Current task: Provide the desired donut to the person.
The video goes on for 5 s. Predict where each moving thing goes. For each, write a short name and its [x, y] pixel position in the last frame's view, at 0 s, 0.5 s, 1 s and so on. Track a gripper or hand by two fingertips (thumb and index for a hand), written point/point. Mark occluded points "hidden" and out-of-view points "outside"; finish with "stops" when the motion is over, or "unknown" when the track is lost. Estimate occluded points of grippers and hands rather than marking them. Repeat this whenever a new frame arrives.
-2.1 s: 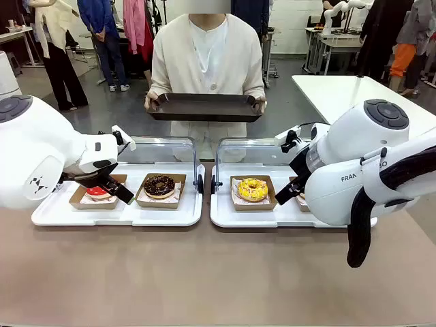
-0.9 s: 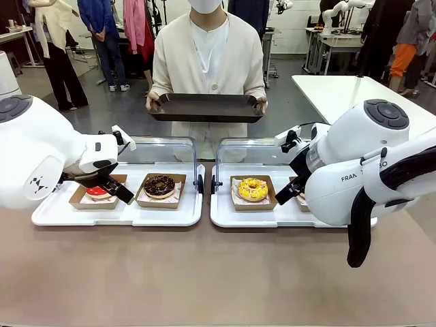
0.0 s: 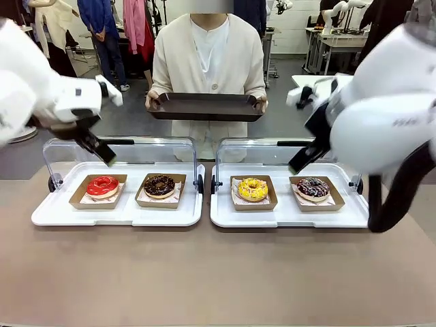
hand on the right: [258, 99]/[258, 108] [258, 99]/[258, 109] [258, 99]/[257, 109] [257, 99]/[257, 109] [257, 99]/[257, 109] [257, 99]/[257, 109] [257, 98]/[257, 107] [256, 97]/[256, 106] [254, 98]/[254, 106] [257, 96]/[256, 108] [278, 88]/[281, 104]
robot's left gripper: [113, 165]/[90, 148] [96, 122]/[69, 104] [96, 123]/[70, 105] [97, 126]/[73, 108] [84, 117]/[82, 106] [49, 115]/[59, 103] [23, 119]/[33, 107] outside outside outside outside
robot's right gripper: [316, 156]/[291, 172] [346, 106]/[316, 124] [346, 106]/[317, 124] [343, 107]/[316, 125] [338, 111]/[332, 125] [355, 112]/[358, 124] [387, 128]/[394, 140] [433, 137]/outside outside outside outside

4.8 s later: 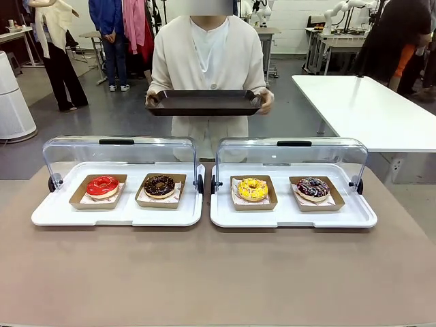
black serving tray: [204, 103] [204, 103] [203, 102] [197, 102] [194, 102] [195, 103] [195, 103] [198, 104] [201, 104] stops
hand on the right: [260, 95]/[258, 110] [304, 79]/[315, 96] [320, 114]/[328, 130] [316, 111]/[324, 130] [313, 109]/[322, 129] [313, 106]/[322, 126] [313, 103]/[322, 123] [316, 101]/[325, 120] stops
robot's right gripper: outside outside outside outside outside outside outside [387, 172]/[411, 196] [354, 190]/[370, 215] [352, 187]/[365, 213] [352, 188]/[365, 213]

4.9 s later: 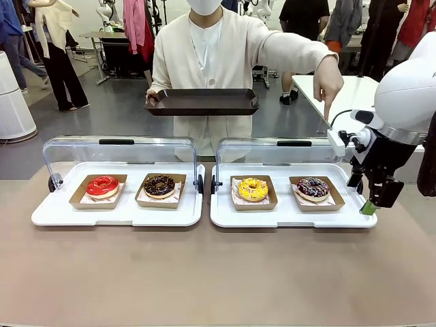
hand on the right: [318, 101]/[326, 121] [319, 102]/[326, 121] [319, 103]/[326, 121] [318, 102]/[325, 121] [317, 102]/[325, 121] [317, 103]/[325, 121] [316, 102]/[325, 121] [316, 103]/[325, 121] [318, 103]/[325, 120] [318, 99]/[323, 112] [298, 99]/[299, 110]
robot's right gripper: [352, 187]/[365, 213] [342, 196]/[355, 220] [320, 197]/[331, 217] [310, 199]/[320, 219] [304, 199]/[314, 220] [303, 197]/[312, 217] [304, 198]/[313, 219] [305, 209]/[307, 214] [306, 211]/[306, 211] [306, 210]/[307, 211] [310, 205]/[310, 206]

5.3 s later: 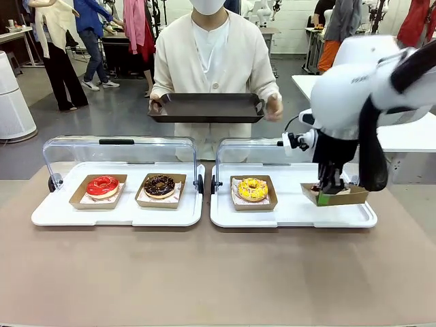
chocolate donut with colorful sprinkles in paper box: [334, 193] [357, 173] [355, 149] [352, 148] [354, 148] [353, 147] [350, 143] [309, 98] [260, 103] [257, 107] [257, 109]
black serving tray: [206, 108] [207, 108] [205, 106] [205, 104] [205, 120] [209, 129] stops
hand on the left: [159, 99]/[157, 109] [160, 98]/[158, 108] [157, 95]/[155, 106] [152, 94]/[149, 103] [146, 105]/[141, 118] [146, 112]/[143, 128] [145, 112]/[142, 128] [146, 112]/[142, 127] [147, 112]/[144, 127] [146, 111]/[143, 127] [144, 110]/[141, 125]
hand on the right: [268, 105]/[266, 118] [260, 100]/[260, 111] [261, 97]/[260, 108] [267, 92]/[266, 104] [273, 107]/[272, 122] [276, 114]/[277, 131] [275, 112]/[277, 130] [276, 112]/[277, 129] [279, 112]/[277, 129] [279, 110]/[277, 128] [280, 108]/[277, 127]
robot's right gripper: [323, 202]/[323, 202] [345, 185]/[345, 186] [338, 156]/[338, 157] [340, 156]/[340, 156] [341, 156]/[341, 156] [341, 156]/[341, 156] [337, 150]/[337, 150] [286, 105]/[286, 105] [238, 103]/[238, 104] [238, 110]/[238, 110] [239, 113]/[239, 114]

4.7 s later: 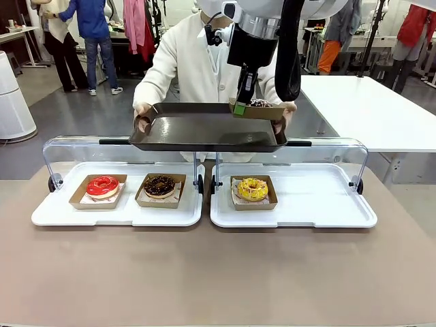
chocolate donut with colorful sprinkles in paper box: [256, 109] [257, 110] [254, 111] [253, 114] [253, 117] [251, 119] [250, 121] [249, 122] [248, 120] [247, 112] [247, 108]
black serving tray: [208, 128] [208, 126] [208, 125] [206, 126] [205, 127] [204, 127] [203, 126] [203, 128] [202, 126] [204, 117] [206, 113]
hand on the left: [145, 111]/[142, 127] [143, 110]/[140, 125] [144, 108]/[141, 123] [142, 109]/[139, 125] [140, 110]/[138, 125] [139, 110]/[137, 126] [138, 109]/[136, 125] [138, 111]/[135, 127] [136, 109]/[134, 125] [141, 103]/[140, 117] [149, 101]/[148, 113]
hand on the right: [280, 109]/[277, 128] [279, 108]/[277, 127] [279, 107]/[277, 126] [277, 109]/[275, 127] [275, 111]/[274, 128] [274, 111]/[273, 128] [273, 111]/[272, 127] [272, 111]/[272, 127] [271, 107]/[271, 123] [268, 100]/[268, 113] [265, 98]/[266, 109]
robot's right gripper: [238, 113]/[238, 113] [238, 114]/[238, 114] [236, 115]/[236, 115] [235, 118]/[235, 118] [236, 121]/[236, 121] [238, 116]/[236, 128] [239, 114]/[236, 129] [240, 115]/[237, 131] [266, 110]/[268, 127] [329, 124]/[335, 142] [334, 131]/[341, 149]

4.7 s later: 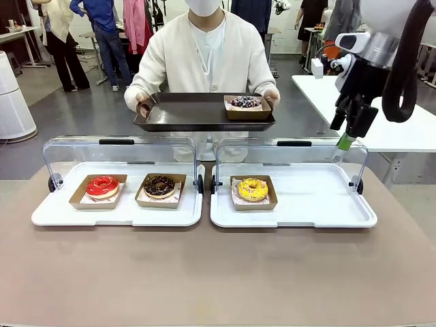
hand on the left: [145, 99]/[144, 112] [152, 101]/[150, 113] [158, 103]/[156, 114] [162, 104]/[160, 114] stops
hand on the right: [266, 97]/[267, 108] [264, 99]/[265, 110] [263, 101]/[263, 112] [262, 103]/[262, 114] [263, 103]/[263, 114] [263, 102]/[263, 113] [263, 101]/[263, 112] [263, 101]/[263, 112] [264, 101]/[264, 112] [268, 99]/[275, 115] [264, 102]/[271, 120]
robot's right gripper: [334, 130]/[341, 149] [335, 129]/[342, 148] [335, 129]/[342, 147] [335, 129]/[342, 147] [335, 129]/[342, 147] [357, 125]/[375, 141] [406, 129]/[422, 145] [426, 127]/outside [430, 122]/outside stops

